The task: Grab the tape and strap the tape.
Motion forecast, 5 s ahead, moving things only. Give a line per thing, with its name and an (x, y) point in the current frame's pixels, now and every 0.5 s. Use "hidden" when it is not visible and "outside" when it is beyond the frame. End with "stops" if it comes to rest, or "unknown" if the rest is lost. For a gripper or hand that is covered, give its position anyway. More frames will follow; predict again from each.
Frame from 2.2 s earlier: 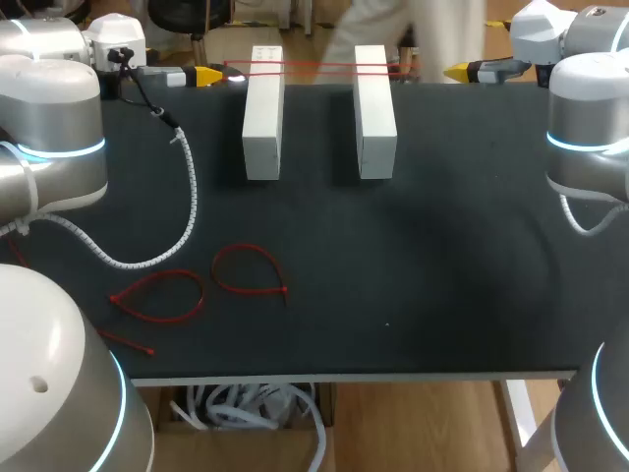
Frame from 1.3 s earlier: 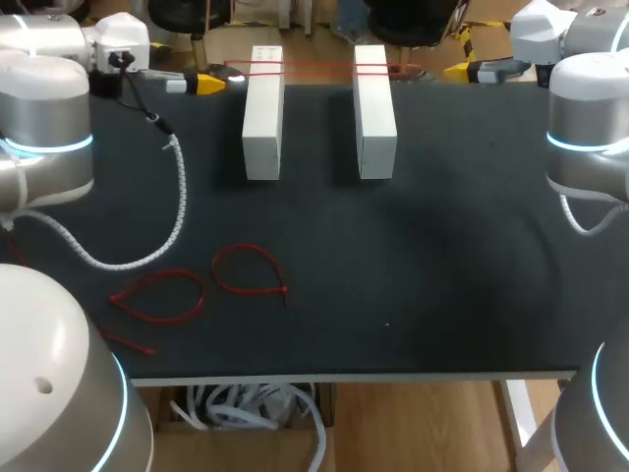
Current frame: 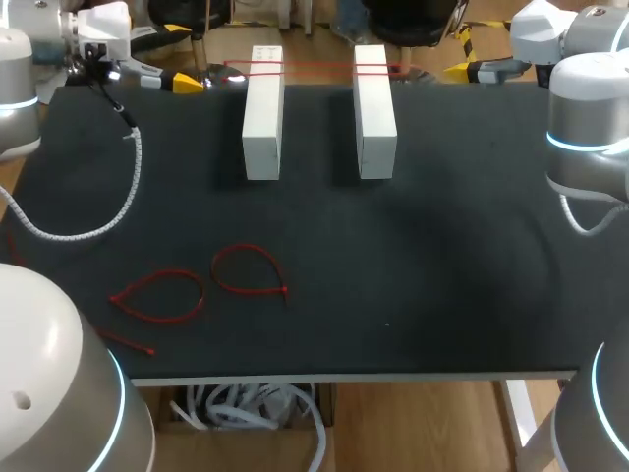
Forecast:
robot's left gripper: (196, 57) (208, 64) (208, 74) (204, 76) (203, 75) (206, 70) (212, 73) (216, 75) (220, 76) (222, 76) (225, 72)

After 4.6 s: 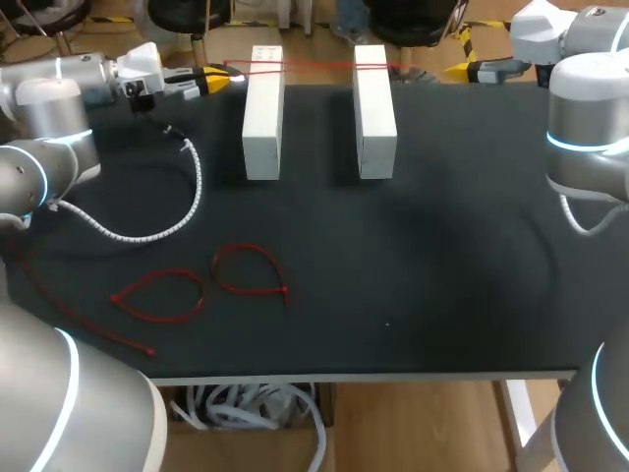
red zip tie: (323, 69) (331, 69) (340, 70) (343, 71) (345, 70) (350, 69) (360, 66) (370, 62) (390, 54) (411, 52) (413, 60)
robot's left gripper: (222, 76) (227, 71) (241, 66) (244, 62) (248, 57) (258, 54) (262, 36) (267, 19) (281, 6) (302, 1) (312, 2)

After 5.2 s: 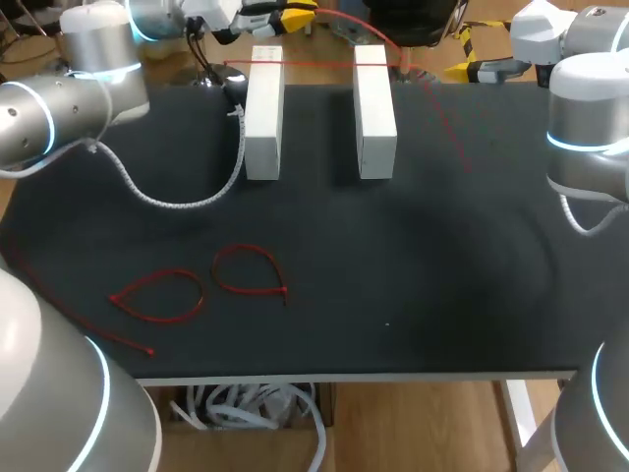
red zip tie: (408, 61) (432, 73) (437, 73) (445, 61) (447, 55) (447, 55) (447, 55) (445, 56) (443, 57) (443, 54) (446, 51)
robot's left gripper: (309, 8) (324, 21) (325, 33) (325, 36) stops
robot's right gripper: (477, 48) (477, 48) (477, 48) (477, 48) (477, 48) (477, 48) (482, 35) (496, 56) (508, 101) (512, 120) (513, 118)

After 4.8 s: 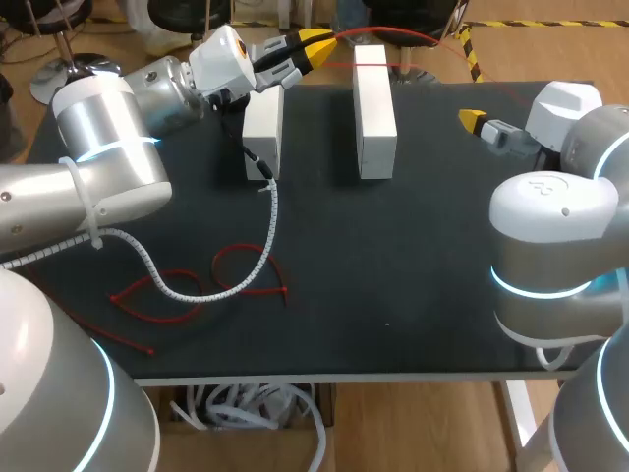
robot's right gripper: (513, 118) (512, 120) (494, 127) (494, 121) (504, 112) (502, 117) (500, 123) (494, 124) (479, 98) (454, 96) (427, 67)

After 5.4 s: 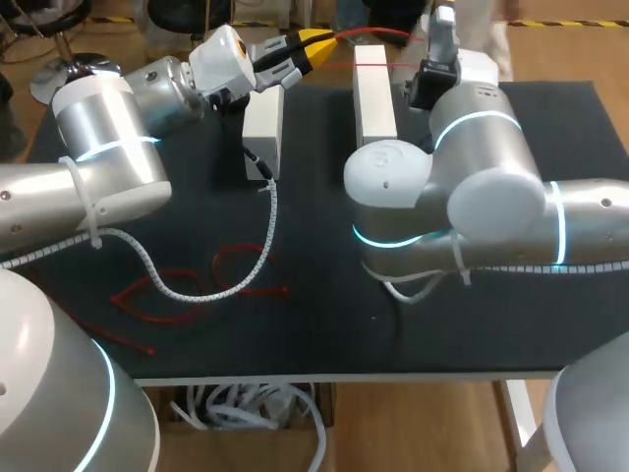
red zip tie: (446, 49) (446, 51) (446, 51) (448, 47) (451, 39) (454, 35) (455, 34) (456, 33) (456, 32) (455, 27) (454, 23)
robot's right gripper: (423, 39) (443, 30) (463, 27) (485, 30) (499, 24) (513, 19) (526, 24) (536, 24) (537, 26) (537, 29) (531, 32)

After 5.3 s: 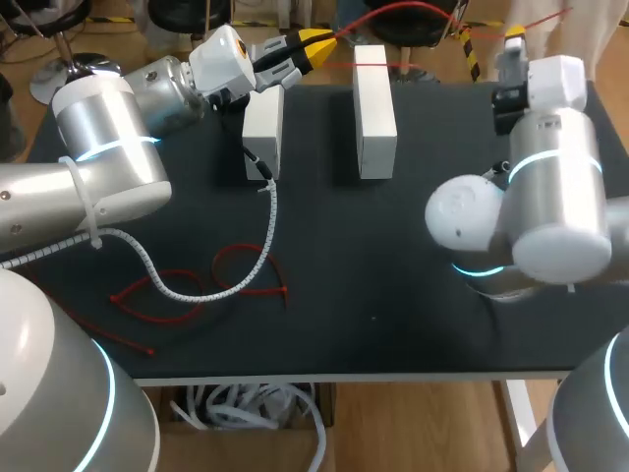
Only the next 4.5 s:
red zip tie: (453, 21) (453, 28) (453, 31) (455, 35) (454, 62) (453, 68) (455, 71) (456, 69) (457, 71) (459, 74)
robot's left gripper: (325, 38) (325, 38) (325, 38) (329, 43) (325, 27) (334, 19) outside (362, 5) (372, 9) (376, 17)

